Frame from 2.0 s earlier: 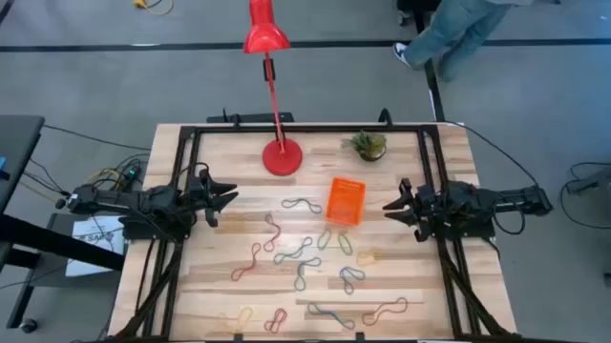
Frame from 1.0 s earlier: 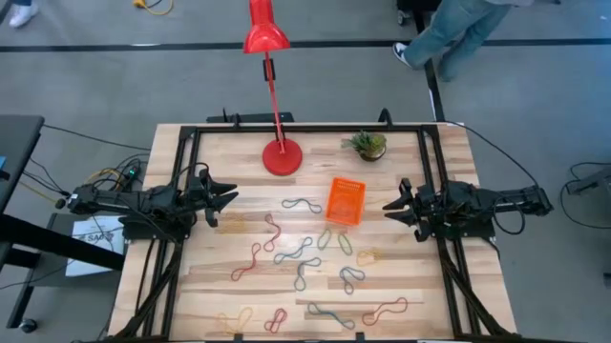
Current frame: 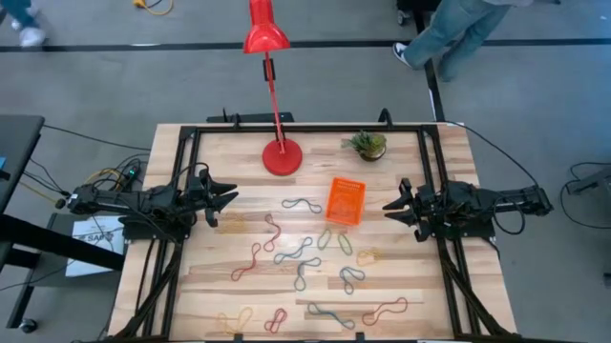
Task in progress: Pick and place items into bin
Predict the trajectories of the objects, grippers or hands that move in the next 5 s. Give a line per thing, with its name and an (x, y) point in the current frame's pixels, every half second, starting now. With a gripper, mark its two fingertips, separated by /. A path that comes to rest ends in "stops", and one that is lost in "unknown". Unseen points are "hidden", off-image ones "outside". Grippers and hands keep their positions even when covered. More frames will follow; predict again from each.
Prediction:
robot's left gripper: (237, 187)/(239, 193) (237, 187)/(239, 193) (237, 187)/(239, 193) (238, 188)/(239, 193) (243, 208)/(242, 213) (240, 188)/(243, 192) (237, 170)/(240, 176) (250, 169)/(254, 175) (261, 168)/(264, 175) (260, 165)/(264, 172) (259, 163)/(263, 170)
robot's right gripper: (385, 215)/(383, 209) (385, 215)/(383, 209) (384, 213)/(383, 207) (387, 200)/(386, 195) (387, 183)/(388, 178) (387, 176)/(389, 171) (380, 190)/(382, 186) (379, 212)/(382, 207) (382, 214)/(384, 210) (377, 213)/(377, 213) (381, 198)/(381, 198)

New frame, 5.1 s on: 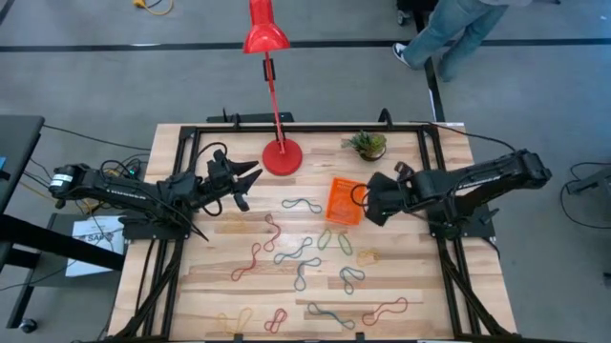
yellow rubber band: (233, 223) (233, 223) (233, 223) (233, 223) (233, 223) (233, 223) hidden (265, 213) (299, 195) (318, 196) (321, 193)
robot's left gripper: (259, 162)/(262, 169) (260, 164)/(263, 171) (261, 168)/(265, 175) (262, 179)/(265, 186) (237, 214)/(240, 220) (233, 215)/(235, 221) (236, 218)/(237, 220) (269, 204)/(269, 204) (300, 187)/(300, 187) (319, 191)/(319, 191) (320, 187)/(320, 187)
robot's right gripper: (376, 188)/(376, 188) (358, 181)/(358, 181) (354, 195)/(354, 193) (352, 193)/(354, 188) (361, 176)/(363, 172) (359, 177)/(362, 173) (354, 183)/(356, 179) (373, 163)/(375, 158) (355, 192)/(355, 187) (331, 200)/(331, 196) (323, 195)/(324, 191)

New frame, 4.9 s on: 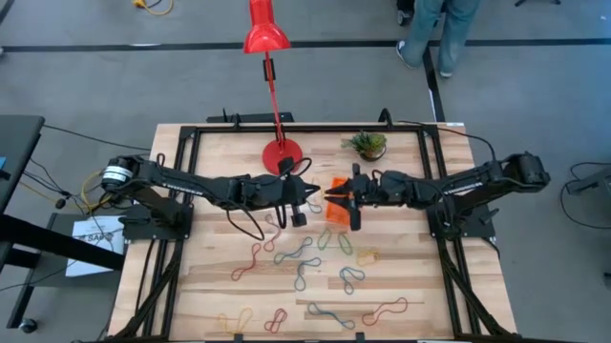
yellow rubber band: (321, 193) (323, 193) (325, 195) (341, 202) stops
yellow rubber band: (368, 257) (368, 257) (368, 257) (368, 257) (368, 257) (368, 257) (368, 257) (368, 257) (368, 257) (361, 234) (352, 198)
robot's left gripper: (320, 187)/(320, 187) (321, 188)/(321, 188) (321, 188)/(321, 189) (312, 181)/(314, 190) (311, 181)/(313, 190) stops
robot's right gripper: (324, 197)/(324, 193) (323, 192)/(324, 188) (325, 191)/(325, 191) (342, 199)/(342, 199) (351, 203)/(351, 201) (350, 209)/(352, 206) (374, 243)/(374, 240) (371, 256)/(371, 251) (367, 255)/(368, 251) (362, 238)/(362, 238) (359, 195)/(359, 195)

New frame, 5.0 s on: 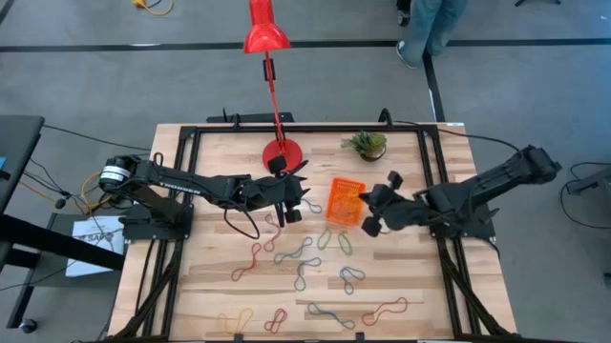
yellow rubber band: (352, 198) (340, 204) stops
red rubber band: (385, 311) (385, 311) (385, 311) (385, 311) (385, 311) (385, 311) (385, 311) (377, 285) (367, 254) (357, 223) (349, 211)
robot's left gripper: (307, 179)/(309, 187) (307, 179)/(309, 187) (307, 179)/(309, 187) (306, 179)/(308, 188) (306, 181)/(308, 190) (312, 198)/(313, 207) stops
robot's right gripper: (359, 195)/(359, 195) (347, 204)/(347, 204) (344, 206)/(345, 203) (355, 215)/(356, 210) (385, 279)/(384, 274) (385, 311)/(384, 306) (383, 308)/(383, 303) (380, 305)/(379, 301) (367, 288)/(367, 288) (360, 216)/(360, 216) (351, 194)/(351, 194)

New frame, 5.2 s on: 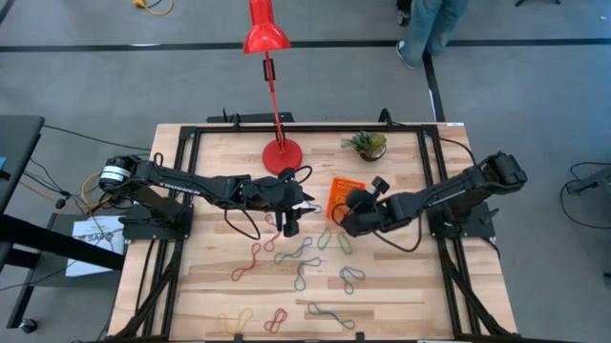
blue rubber band: (302, 205) (302, 205) (302, 205) (302, 205) (302, 205) (302, 205) (304, 206) (323, 196) (332, 196) (338, 199) (342, 201)
robot's left gripper: (314, 199)/(315, 208) (314, 200)/(315, 208) (295, 198)/(296, 207) (281, 184)/(282, 192) (306, 195)/(307, 202) (303, 196)/(303, 203) (302, 207)/(302, 207) (322, 191)/(322, 191) (341, 194)/(341, 194) (343, 194)/(343, 195) (343, 193)/(344, 198)
robot's right gripper: (351, 196)/(351, 196) (349, 199)/(352, 196) (351, 194)/(353, 189) (374, 200)/(375, 196) (369, 202)/(370, 198) stops

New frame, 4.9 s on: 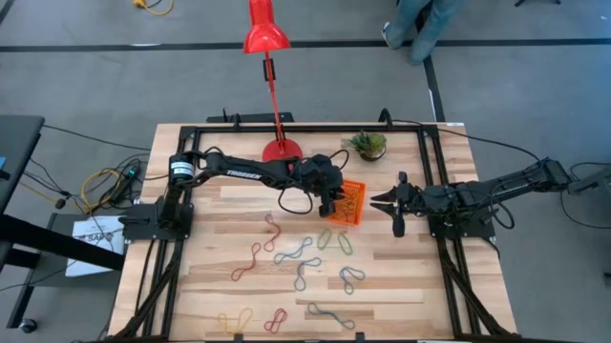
red rubber band: (272, 232) (272, 232) (272, 232) hidden hidden hidden (305, 213) (332, 202) (345, 202) stops
robot's left gripper: (343, 193)/(344, 197) (325, 193)/(326, 198) (278, 190)/(280, 196) (278, 228)/(281, 233) (275, 233)/(278, 238) (278, 232)/(278, 232) (306, 207)/(306, 207) (332, 198)/(332, 198) (349, 198)/(349, 198) (347, 196)/(348, 201) (346, 201)/(346, 207)

